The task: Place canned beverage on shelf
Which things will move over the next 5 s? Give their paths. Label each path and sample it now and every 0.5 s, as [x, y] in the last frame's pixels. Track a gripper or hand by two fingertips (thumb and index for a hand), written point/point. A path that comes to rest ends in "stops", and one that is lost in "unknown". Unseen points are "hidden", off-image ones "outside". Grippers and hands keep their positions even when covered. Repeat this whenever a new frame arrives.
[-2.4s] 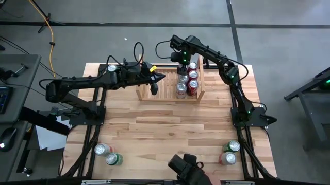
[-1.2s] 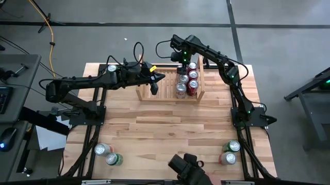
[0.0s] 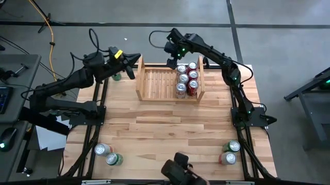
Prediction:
human hand: [205, 181]/[202, 179] [189, 175]/[191, 178] [189, 173]/[192, 178] outside outside outside outside outside outside outside outside
robot's left gripper: [140, 54]/[140, 54] [142, 56]/[142, 56] [142, 56]/[142, 56] [142, 57]/[142, 57] [142, 57]/[142, 57] [142, 58]/[142, 58] [142, 58]/[142, 58] [142, 58]/[142, 58] [143, 58]/[143, 58] [147, 60]/[147, 60] [147, 60]/[147, 60]
robot's right gripper: [167, 65]/[171, 58] [171, 69]/[171, 69] [177, 69]/[177, 69] [167, 82]/[167, 82] [170, 87]/[170, 87] [173, 89]/[173, 89] [175, 88]/[175, 88] [174, 90]/[174, 90] [172, 93]/[172, 93] [174, 93]/[174, 93] [175, 93]/[175, 93]

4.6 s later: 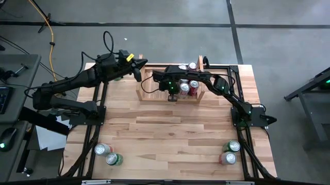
robot's left gripper: [147, 60]/[147, 60] [147, 60]/[147, 60] [141, 56]/[141, 56] [130, 68]/[130, 68] [125, 74]/[125, 74] [125, 74]/[125, 74] [128, 69]/[128, 69] [113, 54]/[122, 56] [106, 60]/[117, 58] [106, 68]/[116, 65] [105, 71]/[115, 67]
robot's right gripper: [175, 94]/[175, 94] [174, 94]/[174, 94] [167, 84]/[167, 84] [172, 63]/[172, 63] [185, 82]/[185, 82] [195, 86]/[195, 86] [199, 86]/[199, 86] [198, 87]/[198, 87] [195, 88]/[195, 88] [192, 91]/[192, 91] [192, 92]/[192, 92]

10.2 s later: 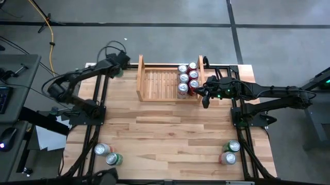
green soda can: [117, 70] [114, 49] [145, 51] [163, 77] [171, 86] [173, 89] [173, 91] stops
robot's left gripper: [110, 66]/[119, 64] [105, 44]/[115, 42] [140, 42]/[147, 50] [167, 71]/[169, 80] [172, 79]/[175, 88] [175, 82]/[177, 91] [175, 85]/[176, 94] stops

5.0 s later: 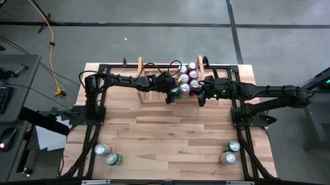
robot's left gripper: [176, 86]/[178, 95] [175, 84]/[178, 95] [166, 70]/[170, 82] [145, 65]/[147, 79] [144, 76]/[144, 81] [143, 74]/[143, 75] [143, 74]/[143, 76] [143, 75]/[144, 76] [144, 77]/[144, 78] [144, 80]/[144, 81] [144, 80]/[144, 81]
robot's right gripper: [191, 90]/[191, 90] [190, 91]/[190, 91] [189, 88]/[189, 88] [188, 79]/[188, 79] [187, 80]/[187, 80] [187, 85]/[187, 85] [187, 82]/[187, 81] [185, 89]/[185, 81] [194, 101]/[201, 96] [226, 143]/[239, 137] [230, 148]/[244, 146]

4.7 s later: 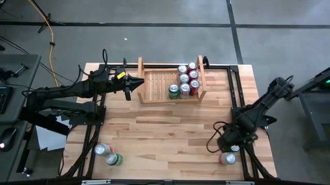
green soda can: [231, 146] hidden hidden hidden [193, 108] [175, 96] [171, 98] [168, 99] [168, 95] [168, 93] [165, 92]
robot's left gripper: [144, 80]/[144, 81] [144, 80]/[144, 81] [144, 80]/[144, 81] [142, 70]/[143, 73] [153, 72]/[152, 82] [165, 85]/[164, 95] [167, 95]/[166, 104] [167, 96]/[166, 106] [169, 87]/[168, 97] [169, 85]/[169, 98] [163, 90]/[163, 102]
robot's right gripper: [230, 152]/[243, 147] [228, 147]/[242, 146] [227, 147]/[240, 145] [214, 131]/[223, 129] [194, 110]/[200, 105] [180, 100]/[182, 91] [172, 102]/[174, 93] [171, 101]/[173, 92] [172, 99]/[174, 89] [171, 98]/[173, 89] [168, 96]/[170, 86]

